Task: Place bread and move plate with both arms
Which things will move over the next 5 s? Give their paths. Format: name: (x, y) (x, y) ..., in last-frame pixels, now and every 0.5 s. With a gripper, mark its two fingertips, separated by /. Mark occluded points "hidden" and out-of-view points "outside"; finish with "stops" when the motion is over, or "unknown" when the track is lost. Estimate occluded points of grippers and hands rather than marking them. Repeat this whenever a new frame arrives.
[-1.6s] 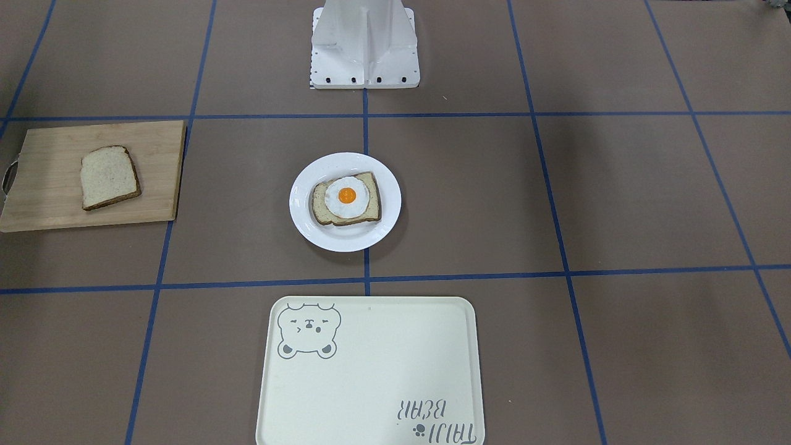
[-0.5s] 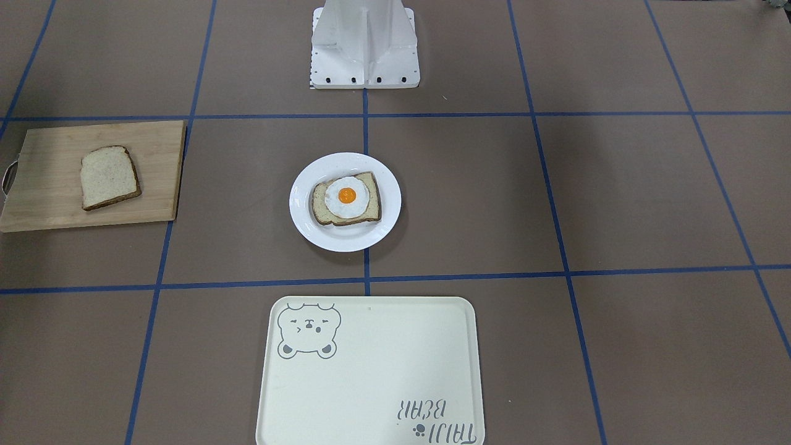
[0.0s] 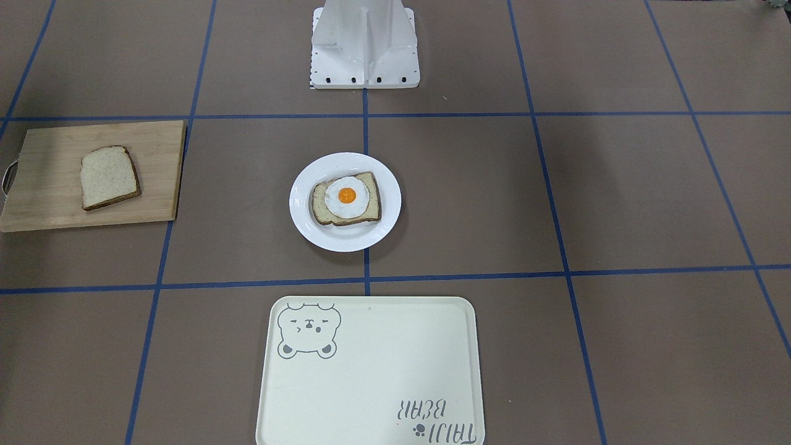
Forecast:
robot's right gripper: outside outside (20, 179)/outside (81, 186)/(41, 195) (94, 187)/(62, 194) (99, 188)/(71, 194) (101, 188)/(79, 193) (97, 188)/(88, 191) (102, 187)/(86, 191) (102, 188)/(91, 190) (97, 187)/(94, 188)

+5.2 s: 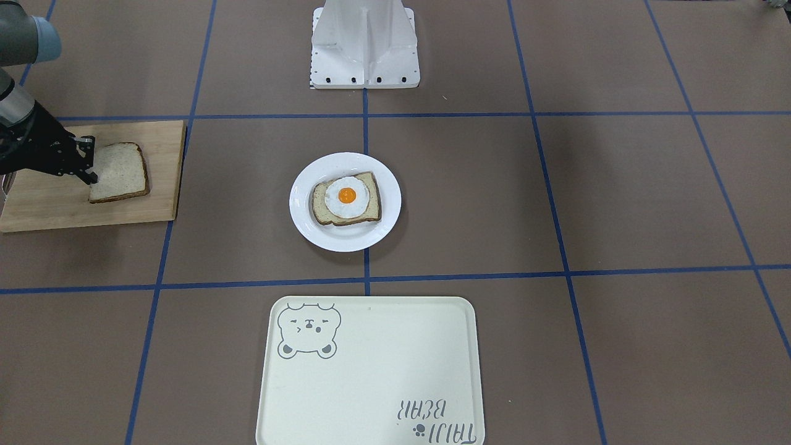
plain bread slice: (117, 172) (128, 173) (138, 174) (168, 176) (251, 183) (335, 190) (349, 192) stops
robot's left gripper: outside outside outside outside outside outside outside outside outside (690, 219)/(655, 208) (533, 202)/(505, 193)
robot's right gripper: (96, 181)/(93, 182) (82, 155)/(81, 155) (83, 154)/(82, 155) (143, 180)/(142, 180) (271, 185)/(270, 186) (330, 189)/(329, 190) (327, 198)/(326, 198) (320, 204)/(301, 212) (219, 251)/(167, 261) (14, 272)/outside outside

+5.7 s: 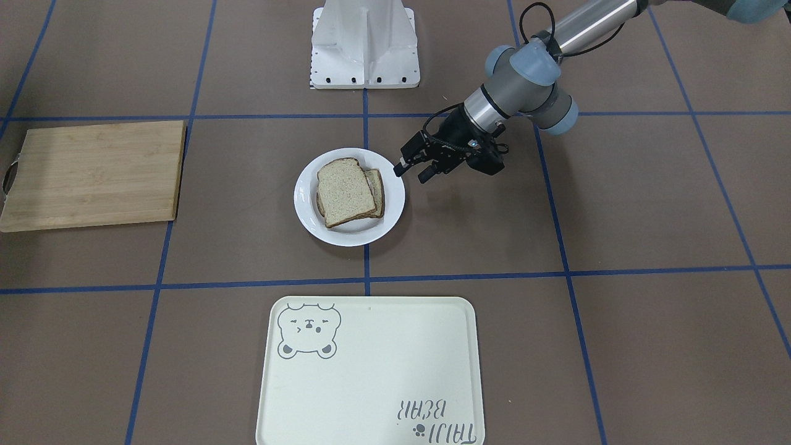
plain bread slice: (345, 192) (345, 192) (345, 192) (344, 191) (342, 190) (340, 191) (347, 214) (353, 237) (360, 277) (367, 351) (370, 392)
white round plate: (350, 197) (350, 197) (350, 197) (349, 196) (347, 194) (345, 195) (352, 216) (358, 238) (365, 275) (373, 343) (378, 380)
bread slice with fried egg: (352, 195) (352, 195) (352, 195) (352, 195) (349, 193) (348, 193) (355, 214) (361, 234) (369, 270) (376, 336) (380, 373)
robot's left gripper: (420, 181)/(396, 173) (406, 184)/(387, 178) (397, 186)/(383, 182) (394, 185)/(383, 182) (388, 186)/(382, 184) (384, 179)/(381, 179) (378, 171)/(376, 170) (383, 185)/(382, 185) (401, 248)/(401, 249) (401, 321)/(400, 322) (398, 333)/(397, 334)

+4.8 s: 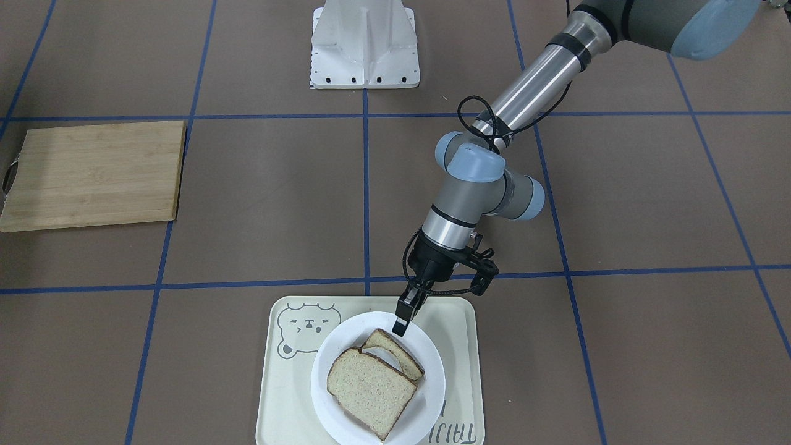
robot's left gripper: (399, 333)/(398, 334) (399, 326)/(393, 331) (430, 283)/(403, 292) (490, 268)/(449, 267) (687, 269)/(630, 262) outside outside outside stops

